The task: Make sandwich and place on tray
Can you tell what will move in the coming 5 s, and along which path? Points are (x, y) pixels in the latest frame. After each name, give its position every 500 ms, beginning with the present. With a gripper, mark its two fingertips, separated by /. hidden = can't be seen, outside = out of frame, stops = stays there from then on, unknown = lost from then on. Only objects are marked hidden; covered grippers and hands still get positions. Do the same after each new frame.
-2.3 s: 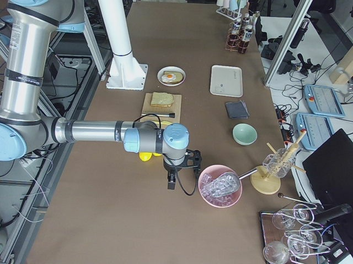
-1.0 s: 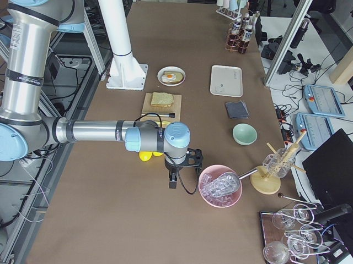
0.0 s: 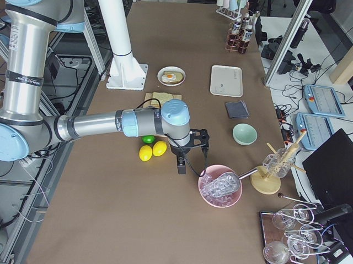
robot's left gripper: outside outside (211, 12)/(207, 15) (205, 28)/(202, 31) (197, 45)/(195, 48) stops
robot's right gripper: (183, 153)/(184, 171) (193, 140)/(198, 158) (196, 125)/(199, 142) (190, 110)/(190, 125) (176, 98)/(174, 111) (163, 94)/(161, 106) (158, 95)/(156, 105) (158, 99)/(156, 108) (156, 100)/(154, 108) (154, 100)/(153, 108) (154, 103)/(153, 106)

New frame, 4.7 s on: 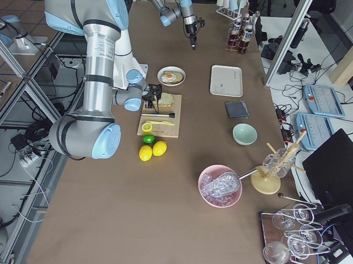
plain bread slice: (162, 100) (164, 97) (166, 93) (168, 85) (170, 77) (171, 72) (171, 73) (172, 74) hidden hidden hidden
robot's left gripper: (196, 47)/(194, 50) (196, 47)/(194, 50) (196, 47)/(195, 50) (196, 46)/(194, 50) (196, 46)/(194, 50) (196, 46)/(194, 49) (195, 46)/(194, 49) (195, 46)/(194, 50) (192, 49)/(190, 52) (183, 55)/(181, 58) (176, 60)/(175, 63)
robot's right gripper: (154, 101)/(153, 108) (154, 103)/(154, 104) (158, 93)/(158, 94) (163, 80)/(163, 81) (163, 70)/(163, 71) (162, 72)/(162, 73) (163, 75)/(163, 75) (164, 74)/(164, 79) (180, 80)/(178, 91) (198, 97)/(200, 108) (202, 123)/(207, 137)

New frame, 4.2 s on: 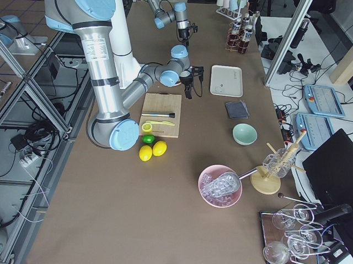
plain bread slice: hidden hidden hidden (171, 74) (169, 73) (168, 73) (178, 72) (192, 70) (205, 70) (214, 72) (224, 74)
white round plate: hidden hidden hidden (171, 76) (171, 76) (170, 76) (180, 75) (195, 73) (207, 73) (217, 75) (226, 78)
bread slice with fried egg: hidden hidden hidden (172, 77) (171, 77) (170, 77) (180, 76) (195, 74) (207, 74) (217, 76) (227, 79)
robot's left gripper: (188, 52)/(186, 55) (179, 58)/(178, 61) (174, 61)/(172, 65) (170, 66)/(169, 68) (170, 68)/(169, 69) (171, 69)/(170, 69) (177, 67)/(177, 67) (192, 64)/(192, 64) (209, 65)/(209, 65) (222, 67)/(222, 67) (225, 69)/(225, 69)
robot's right gripper: (190, 87)/(190, 99) (203, 110)/(207, 122) (197, 133)/(203, 148) (189, 145)/(195, 162) (189, 148)/(195, 164) (187, 152)/(192, 169) (182, 158)/(187, 176) (174, 168)/(176, 187) (170, 174)/(171, 193) (169, 176)/(170, 195) (169, 177)/(169, 196)

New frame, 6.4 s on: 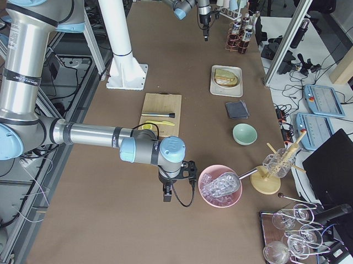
robot's left gripper: (208, 38)/(207, 42) (206, 16)/(204, 21) outside/(200, 2) outside outside stops
robot's right gripper: (166, 178)/(166, 198) (166, 178)/(167, 197) (171, 173)/(169, 192) (172, 172)/(170, 190) stops

